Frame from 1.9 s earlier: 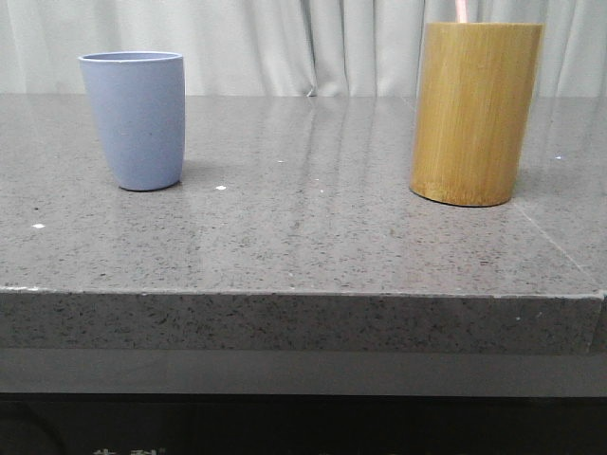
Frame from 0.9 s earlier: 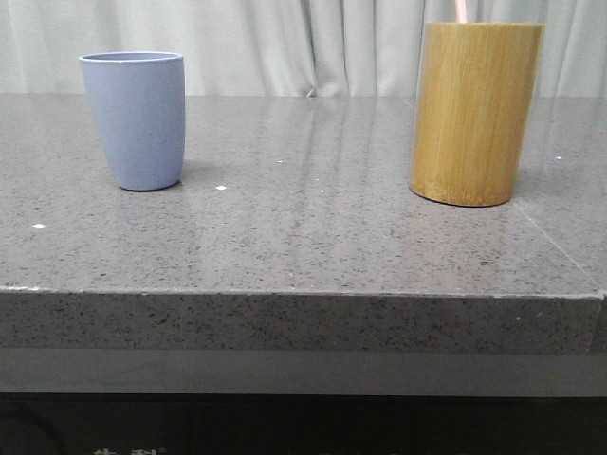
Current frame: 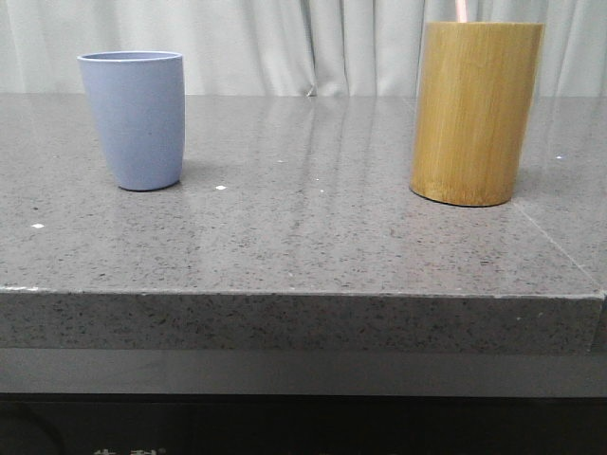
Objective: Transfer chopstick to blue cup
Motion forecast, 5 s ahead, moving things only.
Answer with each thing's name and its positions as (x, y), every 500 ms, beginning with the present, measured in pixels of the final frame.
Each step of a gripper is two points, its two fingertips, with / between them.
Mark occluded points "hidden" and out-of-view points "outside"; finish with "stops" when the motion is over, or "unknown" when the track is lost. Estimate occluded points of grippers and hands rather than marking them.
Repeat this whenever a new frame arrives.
blue cup: (136, 119) (136, 119) (136, 119) (136, 119) (136, 119) (136, 119) (136, 119) (150, 106) (209, 98) (303, 102) (313, 118)
black gripper: outside outside outside outside outside (142, 42)/(217, 45) (142, 82)/(214, 87) (172, 82)/(211, 84) (243, 74)/(259, 74) (339, 75)/(358, 75) (344, 85)/(374, 87)

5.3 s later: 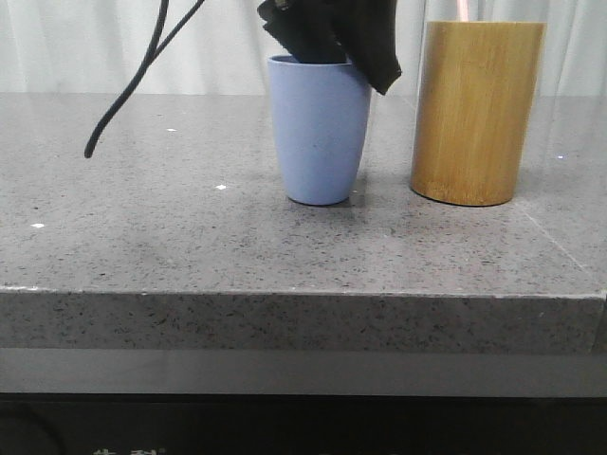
black gripper: (347, 92)/(384, 94) (323, 32)/(398, 36) outside outside outside outside outside outside outside outside outside

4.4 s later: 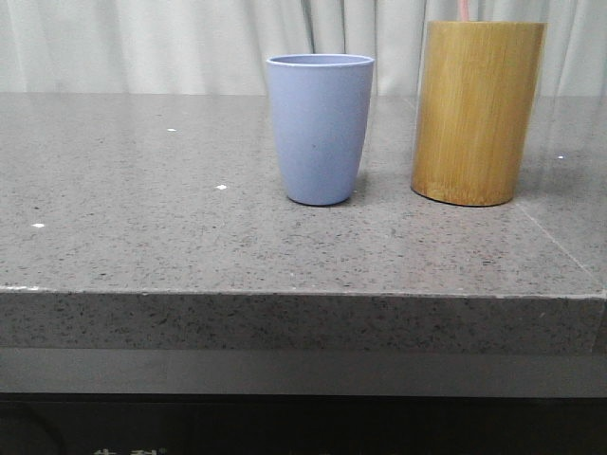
pink chopstick: (463, 19) (463, 15) (463, 12) hidden hidden hidden (288, 36) (290, 38) stops

